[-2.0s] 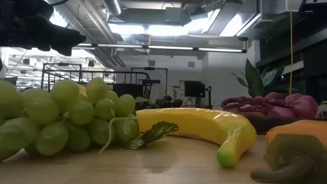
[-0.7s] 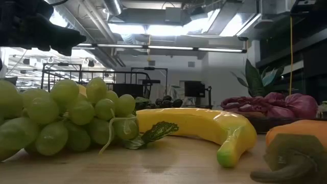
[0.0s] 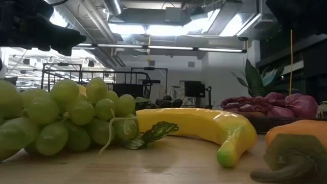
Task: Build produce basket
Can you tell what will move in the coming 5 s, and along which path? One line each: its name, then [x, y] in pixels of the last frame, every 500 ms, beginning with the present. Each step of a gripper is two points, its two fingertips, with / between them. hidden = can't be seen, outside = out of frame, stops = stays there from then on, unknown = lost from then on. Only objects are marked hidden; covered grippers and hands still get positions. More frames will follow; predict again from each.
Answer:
robot's left gripper: [85, 38]/[80, 35] [85, 38]/[80, 35] [85, 34]/[80, 31] [87, 25]/[83, 20] [88, 19]/[86, 14] [86, 3]/outside [94, 6]/outside [95, 10]/outside [101, 21]/[101, 12] stops
robot's right gripper: [269, 2]/[264, 8] outside/[251, 4] [245, 9]/[244, 10] outside [237, 1]/[241, 4] [233, 3]/[237, 11] outside outside/[225, 7] [193, 43]/[195, 50] [184, 89]/[186, 97] [187, 122]/[192, 125]

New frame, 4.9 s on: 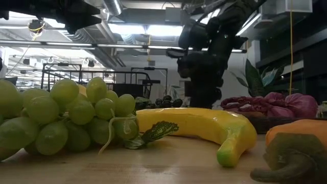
green cucumber: hidden hidden [189, 85] [160, 33] [133, 43] [122, 54] hidden hidden hidden hidden hidden
robot's right gripper: [186, 116]/[191, 121] [187, 124]/[191, 125] [186, 88]/[189, 88] [155, 36]/[158, 38] [127, 51]/[130, 55] [119, 56]/[123, 61] [125, 53]/[130, 60] [166, 61]/[170, 66] [186, 76]/[189, 81] [246, 96]/[242, 96] [240, 107]/[233, 108]

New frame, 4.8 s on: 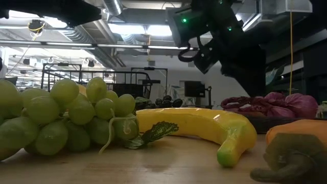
red chili pepper: [238, 115] [238, 115] [238, 115] hidden hidden hidden [215, 89] [170, 47] [129, 35] [121, 42] [120, 44]
robot's left gripper: [101, 16]/[101, 12] [101, 15]/[101, 11] [101, 9]/[102, 4] stops
robot's right gripper: [252, 104]/[246, 104] [242, 116]/[234, 115] [245, 129]/[237, 130] [229, 131]/[222, 131] [217, 131]/[211, 129] [225, 131]/[222, 130] [219, 96]/[217, 94] [170, 56]/[173, 54] [124, 38]/[128, 42] [116, 49]/[119, 53] [115, 49]/[118, 53]

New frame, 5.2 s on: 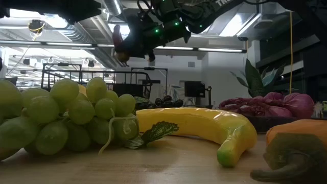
robot's right gripper: [115, 50]/[119, 53] [113, 44]/[118, 48] [112, 39]/[119, 47] [141, 31]/[146, 40] [191, 40]/[195, 44] [210, 66]/[212, 69] [209, 67]/[209, 77] [217, 65]/[210, 75] [231, 101]/[222, 105] [242, 131]/[234, 131] [238, 141]/[232, 136]

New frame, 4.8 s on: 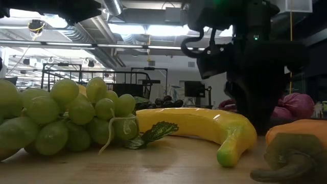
long dark purple eggplant: [269, 124] [263, 124] [245, 113] [184, 74] [150, 40] [118, 47] [104, 62] [92, 76] [98, 64] [101, 62] [102, 65]
robot's right gripper: [242, 141]/[235, 137] [228, 137]/[227, 134] [215, 125]/[218, 125] [167, 76]/[172, 76] [140, 41]/[145, 43] [102, 52]/[106, 57] [91, 63]/[96, 67] [89, 59]/[94, 65] [96, 41]/[100, 50] [98, 42]/[102, 48] [99, 43]/[104, 50]

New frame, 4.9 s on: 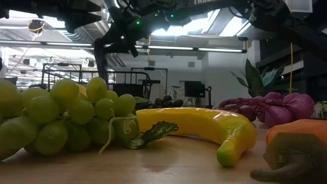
long dark purple eggplant: [102, 63] [103, 72] hidden hidden hidden hidden hidden hidden hidden hidden hidden
robot's left gripper: [101, 17]/[102, 10] [101, 17]/[102, 10] [101, 17]/[102, 10] [102, 15]/[100, 6] [108, 17]/[103, 6] [86, 39]/[81, 30] [83, 39]/[78, 29] [84, 40]/[79, 32] [82, 57]/[70, 49] [74, 69]/[57, 59] [78, 86]/[65, 81]
robot's right gripper: [98, 43]/[103, 49] [99, 44]/[106, 50] [110, 43]/[119, 51] [170, 43]/[177, 49] [185, 28]/[187, 37] [190, 15]/[189, 26] outside [230, 20]/[232, 26] [205, 47]/[208, 57] [203, 45]/[207, 54] [202, 43]/[207, 54]

